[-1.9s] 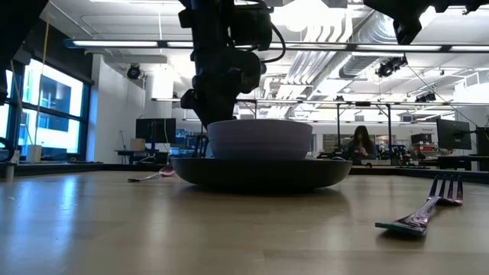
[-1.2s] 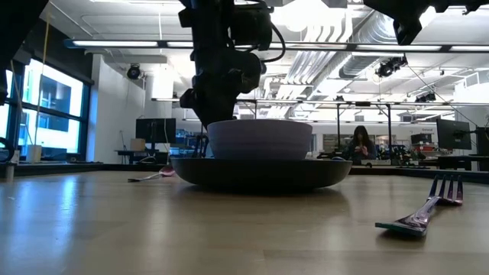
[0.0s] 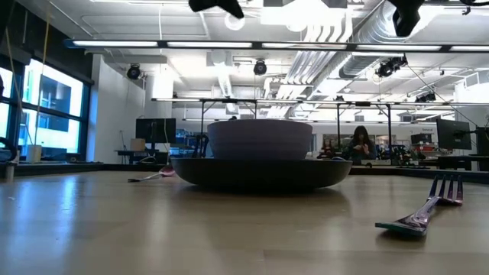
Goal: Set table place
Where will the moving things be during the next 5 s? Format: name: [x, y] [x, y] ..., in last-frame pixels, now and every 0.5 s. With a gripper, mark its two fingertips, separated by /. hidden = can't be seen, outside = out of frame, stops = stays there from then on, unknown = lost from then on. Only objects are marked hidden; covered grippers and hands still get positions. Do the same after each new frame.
robot's left gripper: [244, 9]/outside outside [208, 17]/[219, 10] [157, 38]/[166, 38] [118, 45]/[128, 41] [118, 52]/[128, 42] [138, 56]/[145, 35] [148, 38]/[154, 6] [206, 40]/[219, 3] [218, 54]/[232, 22] [215, 60]/[230, 30]
robot's right gripper: outside outside outside outside outside outside/[350, 11] outside/[350, 8] outside/[352, 5] outside outside/[375, 16] outside/[418, 15]

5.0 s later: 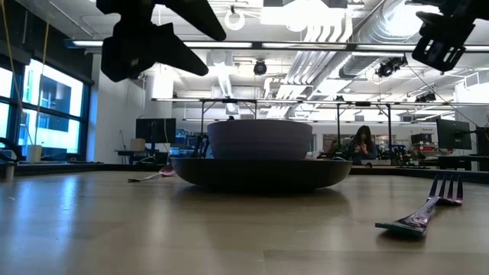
iridescent metal fork: [426, 209] [426, 209] [426, 209] [426, 209] [426, 209] [426, 209] [426, 209] [426, 209] [422, 209] [405, 216] [341, 228]
robot's left gripper: [215, 60]/[230, 30] [220, 56]/[237, 18] [236, 48]/[254, 10] [229, 63]/[247, 30] [200, 90]/[216, 63] [161, 111]/[171, 90] [121, 108]/[125, 91] [112, 113]/[115, 100] [103, 119]/[106, 109] [92, 121]/[93, 112] [38, 120]/[32, 114]
robot's right gripper: outside/[418, 15] outside/[409, 20] outside/[424, 18] [477, 6]/[459, 49] [483, 88]/[478, 121] [464, 141]/[472, 167] [445, 165]/[458, 187] [440, 162]/[454, 185] [435, 150]/[449, 177] [421, 177]/[436, 201] [341, 152]/[358, 181]

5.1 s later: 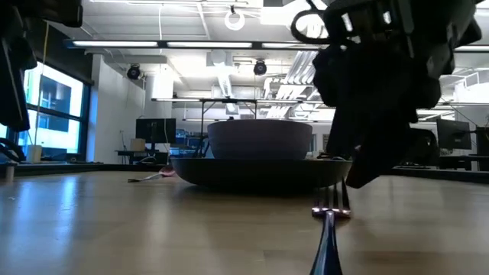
robot's left gripper: [38, 119]/[33, 113] [74, 103]/[75, 91] [187, 61]/[194, 32] [197, 59]/[208, 28] [222, 64]/[243, 18] [308, 91]/[348, 44] [294, 123]/[342, 90] [329, 128]/[364, 104] [314, 157]/[362, 128] [313, 189]/[375, 157] [308, 204]/[370, 175]
robot's right gripper: [334, 156]/[351, 184] [354, 169]/[372, 187] [362, 125]/[375, 139] [377, 43]/[375, 60] [398, 40]/[390, 52] [425, 41]/[411, 59] [431, 37]/[416, 54] [431, 37]/[416, 55] [431, 40]/[416, 56] [432, 43]/[416, 58] [432, 44]/[417, 59]

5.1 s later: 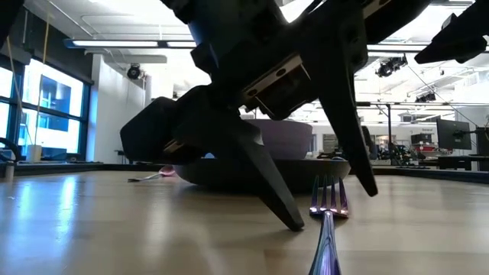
iridescent metal fork: [328, 231] [328, 231] [328, 231] [342, 232] [360, 233] [360, 233] [360, 233] [360, 233] hidden hidden hidden
robot's left gripper: [307, 204]/[367, 176] [299, 205]/[348, 185] [308, 183]/[343, 169] [302, 205]/[350, 192] [321, 197]/[375, 180] [310, 208]/[376, 189] [303, 208]/[372, 189] [321, 195]/[396, 171] [347, 210]/[434, 190] [424, 164]/outside [458, 142]/outside

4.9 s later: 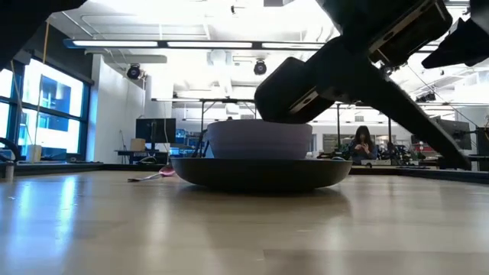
robot's left gripper: [465, 141]/outside [466, 139]/outside [463, 139]/outside [478, 188]/outside [476, 193]/outside outside outside outside outside outside [432, 233]/[433, 233]

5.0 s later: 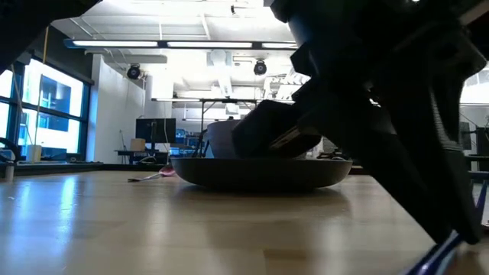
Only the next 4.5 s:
iridescent metal fork: [451, 244] [368, 243] [285, 242] [235, 240] [234, 236] [232, 232] [236, 231] [243, 225] [246, 200] [238, 183]
robot's left gripper: [432, 233]/[433, 233] [307, 241]/[307, 241] [295, 240]/[314, 242] [301, 239]/[304, 240] [291, 234]/[292, 234] [293, 228]/[293, 228] [303, 216]/[303, 216] [308, 201]/[308, 201] [312, 169]/[313, 169] [291, 164]/[291, 164]

